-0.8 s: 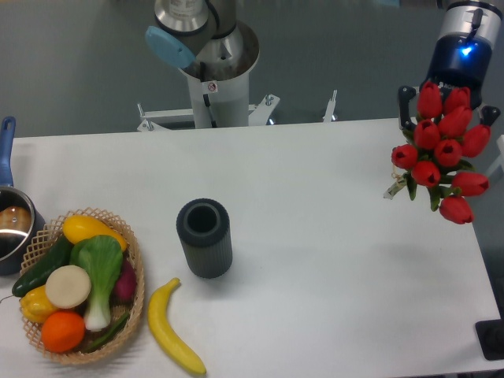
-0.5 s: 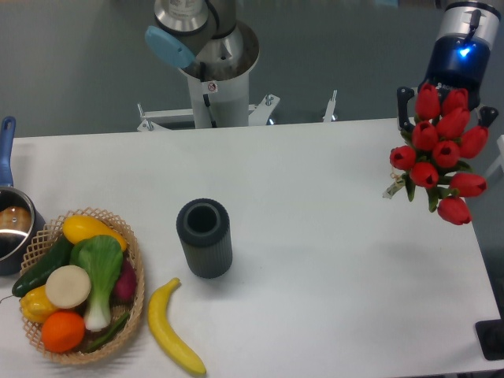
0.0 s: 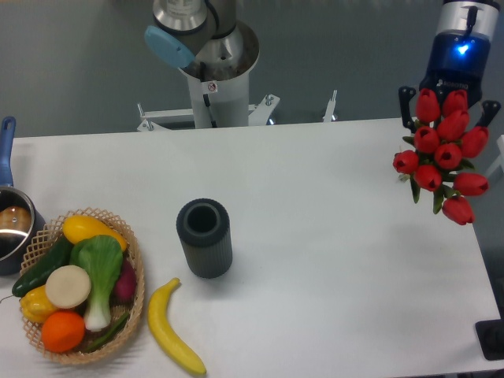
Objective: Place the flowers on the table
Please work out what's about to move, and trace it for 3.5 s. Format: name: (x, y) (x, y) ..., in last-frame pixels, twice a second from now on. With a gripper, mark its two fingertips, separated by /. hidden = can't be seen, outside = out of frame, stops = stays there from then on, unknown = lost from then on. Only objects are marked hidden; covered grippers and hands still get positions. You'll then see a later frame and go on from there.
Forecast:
red tulip bouquet: (442, 156) (409, 184) (376, 213) (344, 242) (329, 257) (317, 269) stops
gripper: (448, 165)/(416, 159) (437, 162)/(407, 158) (396, 202)/(372, 194) (368, 231)/(347, 221) (347, 256)/(327, 246) (352, 260)/(318, 243) (390, 234)/(345, 220) (439, 182)/(389, 168)

